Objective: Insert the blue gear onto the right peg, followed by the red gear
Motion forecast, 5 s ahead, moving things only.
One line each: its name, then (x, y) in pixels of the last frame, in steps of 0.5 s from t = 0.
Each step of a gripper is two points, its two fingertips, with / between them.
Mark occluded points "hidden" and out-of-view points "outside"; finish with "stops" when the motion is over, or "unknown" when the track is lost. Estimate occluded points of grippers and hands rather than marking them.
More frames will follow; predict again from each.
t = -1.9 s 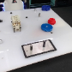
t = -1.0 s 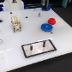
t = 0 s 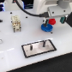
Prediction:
blue gear: (47, 28) (47, 28) (47, 28) (50, 26) (53, 25) (55, 26) (56, 28) (53, 33) (49, 38) (46, 41) (46, 41)
robot gripper: (46, 26)/(62, 23) (43, 30)/(58, 27) (42, 31)/(57, 28) (45, 30)/(57, 27) (48, 28)/(60, 26) (49, 29)/(63, 26) (49, 32)/(64, 29) (46, 38)/(61, 35) (42, 43)/(57, 39) (39, 45)/(54, 42) (38, 45)/(54, 42)

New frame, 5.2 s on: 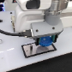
blue gear: (46, 41) (45, 42) (45, 43) (45, 45) (44, 46) stops
robot gripper: (39, 45)/(54, 42) (38, 46)/(53, 43) (38, 47)/(55, 43) (37, 47)/(56, 44) (36, 46)/(56, 42) (35, 37)/(55, 34) (35, 28)/(54, 25) (38, 23)/(55, 20) (46, 20)/(61, 17) (48, 21)/(62, 19) (47, 23)/(60, 21)

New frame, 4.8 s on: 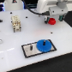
red gear: (52, 21) (52, 21) (53, 21) (54, 19) (56, 17) (58, 14) (58, 16) (60, 21) (58, 29) (55, 35) (51, 39)
robot gripper: (47, 23)/(61, 21) (46, 24)/(60, 22) (49, 24)/(57, 22) (50, 21)/(59, 20) (52, 19)/(61, 18) (53, 17)/(62, 16) (53, 19)/(63, 17) (54, 25)/(65, 22) (52, 33)/(64, 31) (49, 39)/(61, 37) (46, 43)/(57, 40)

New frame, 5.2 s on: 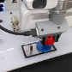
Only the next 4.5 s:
red gear: (50, 40) (50, 39) (50, 40) (49, 40) (49, 39) (48, 40) (48, 41) (47, 41) (47, 40) (46, 40)
robot gripper: (45, 45)/(55, 42) (44, 44)/(56, 41) (44, 44)/(55, 41) (44, 44)/(55, 41) (43, 44)/(55, 41) (43, 44)/(54, 42) (42, 45)/(54, 42) (42, 45)/(53, 42) (41, 44)/(53, 42) (41, 44)/(52, 42)

